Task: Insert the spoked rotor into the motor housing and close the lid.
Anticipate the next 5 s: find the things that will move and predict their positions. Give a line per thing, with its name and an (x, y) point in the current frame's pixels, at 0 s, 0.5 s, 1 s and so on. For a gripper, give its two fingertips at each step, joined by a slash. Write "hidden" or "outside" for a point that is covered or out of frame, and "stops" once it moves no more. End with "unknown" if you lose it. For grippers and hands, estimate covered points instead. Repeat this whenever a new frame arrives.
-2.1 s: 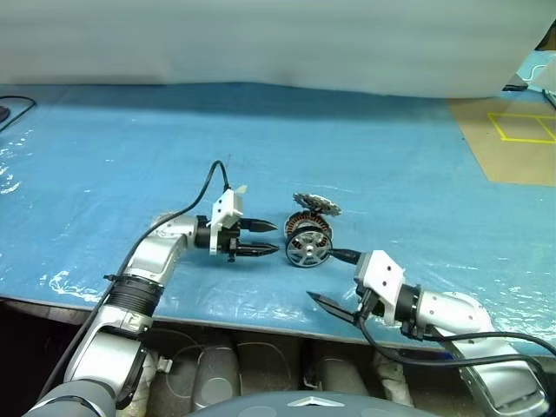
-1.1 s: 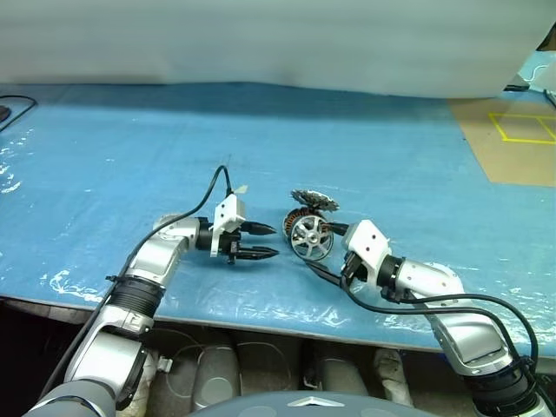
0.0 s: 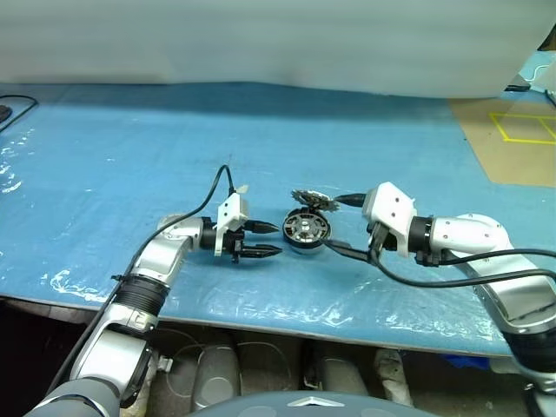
round silver lid: (314, 200) (314, 198) (318, 193) (320, 189) (322, 190) (324, 191) stops
right gripper: (334, 199)/(322, 242) (305, 211)/(307, 253) (301, 203)/(300, 235) (301, 201)/(297, 230) (302, 200)/(300, 235) (304, 203)/(303, 240) (308, 212)/(308, 248) (307, 218)/(313, 247) (305, 224)/(318, 245) (313, 217)/(314, 256) (326, 214)/(313, 251)

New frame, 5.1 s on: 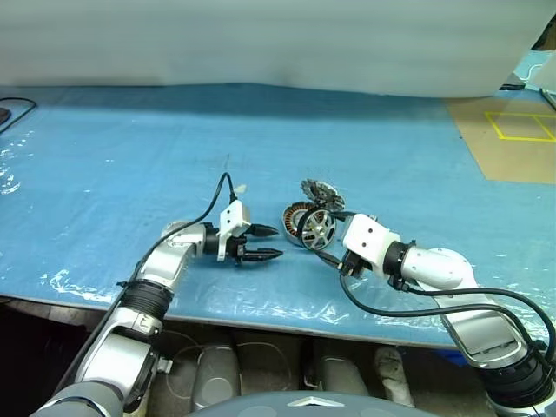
spoked rotor: (316, 228) (317, 229) (317, 229) (318, 229) (317, 228) (316, 228) (317, 227) (317, 223) (313, 217) stops
right gripper: (329, 214)/(313, 249) (333, 213)/(310, 235) (331, 227)/(308, 249) (329, 224)/(304, 244) (329, 220)/(305, 240) (324, 225)/(310, 238) (326, 223)/(314, 234) (326, 218)/(313, 228) (317, 212)/(306, 222) (316, 208)/(304, 220) (316, 207)/(305, 222)

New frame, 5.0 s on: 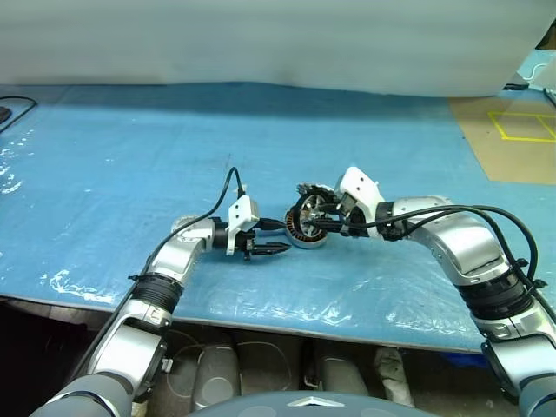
left gripper: (287, 226)/(291, 247) (287, 227)/(292, 248) (287, 228)/(292, 248) (287, 228)/(292, 248) (285, 228)/(290, 249) (283, 228)/(288, 249) (281, 228)/(286, 249) (282, 212)/(287, 231) (276, 193)/(283, 210) (272, 184)/(280, 199) (265, 194)/(272, 210)
right gripper: (316, 207)/(305, 222) (319, 208)/(310, 224) (322, 207)/(315, 224) (323, 209)/(315, 238) (321, 210)/(313, 235) (317, 210)/(310, 226) (313, 210)/(307, 217) (313, 213)/(307, 220) (343, 211)/(338, 217) (348, 183)/(342, 187) (310, 182)/(305, 191)

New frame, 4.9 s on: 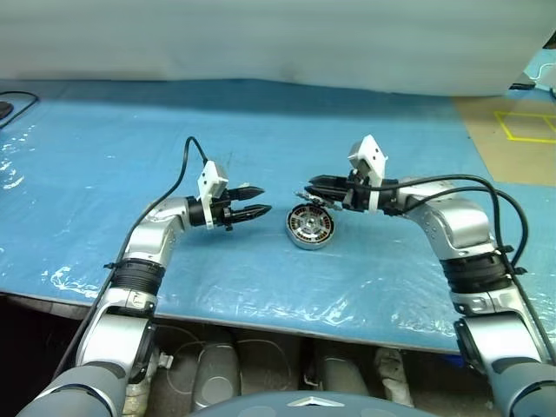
round motor housing: (310, 227) (309, 227) (307, 228) (305, 229) (306, 229) (306, 228) (310, 231) (308, 231) (290, 231) (288, 228) (295, 230)
round silver lid: (318, 199) (313, 208) (309, 218) (305, 223) (306, 223) (305, 225) (310, 227) (308, 228) (289, 226) (288, 223) (295, 223)
left gripper: (265, 191)/(272, 207) (265, 204)/(270, 222) (264, 217)/(268, 236) (264, 223)/(268, 242) (264, 223)/(268, 242) (264, 224)/(268, 244) (267, 225)/(271, 245) (270, 222)/(275, 243) stops
right gripper: (309, 181)/(305, 189) (311, 189)/(305, 201) (314, 198)/(304, 214) (314, 198)/(300, 223) (311, 205)/(299, 233) (307, 207)/(297, 235) (311, 210)/(302, 236) (308, 210)/(299, 236) (290, 208)/(278, 232) (288, 206)/(277, 229) (296, 206)/(285, 227)

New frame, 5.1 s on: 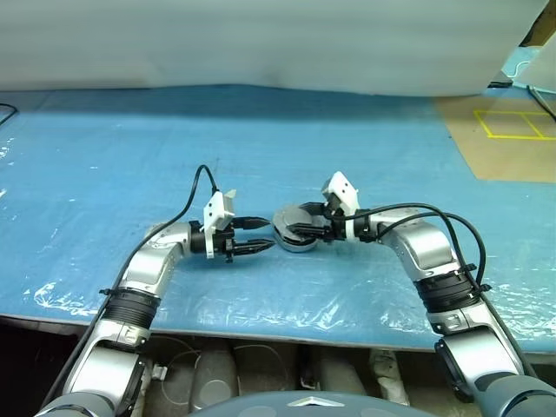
round motor housing: (296, 230) (302, 231) (305, 230) (306, 231) (306, 231) (307, 232) (307, 232) (308, 233) (310, 229) stops
round silver lid: (296, 223) (302, 225) (305, 226) (306, 227) (306, 227) (307, 228) (307, 228) (308, 228) (310, 224) stops
left gripper: (271, 222)/(276, 243) (271, 222)/(277, 242) (270, 222)/(277, 241) (277, 214)/(284, 232) (288, 222)/(288, 225) (300, 221)/(301, 224) (285, 220)/(286, 223) (293, 222)/(294, 226) stops
right gripper: (298, 206)/(287, 227) (303, 208)/(293, 231) (305, 209)/(295, 234) (306, 209)/(296, 234) (306, 209)/(295, 234) (308, 210)/(297, 235) (308, 210)/(297, 235) (308, 210)/(295, 242) (322, 212)/(311, 230) (333, 224)/(328, 227) (324, 222)/(323, 229)

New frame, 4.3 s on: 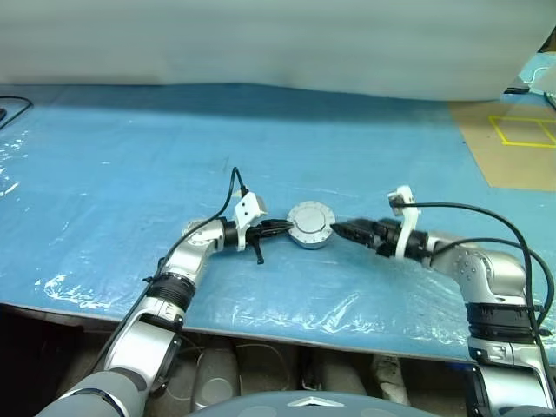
round motor housing: (310, 227) (309, 226) (309, 225) (307, 223) (304, 216) (289, 176) (283, 151) (277, 154) (276, 158) (277, 158) (269, 155)
round silver lid: (310, 222) (309, 222) (309, 222) (307, 219) (304, 212) (289, 172) (283, 147) (277, 150) (276, 155) (277, 156) (269, 153)
left gripper: (293, 223)/(294, 226) (292, 224)/(293, 227) (291, 225)/(291, 228) (284, 216)/(284, 219) (269, 193)/(268, 196) (240, 172)/(238, 178) (247, 168)/(243, 177) (268, 152)/(264, 165) (281, 145)/(276, 160) (283, 144)/(278, 160) (274, 141)/(270, 156)
right gripper: (337, 224)/(330, 226) (328, 223)/(325, 228) (319, 221)/(320, 231) (314, 217)/(317, 229) (311, 209)/(314, 221) (298, 169)/(301, 183) (293, 142)/(296, 159) (288, 144)/(291, 161) stops

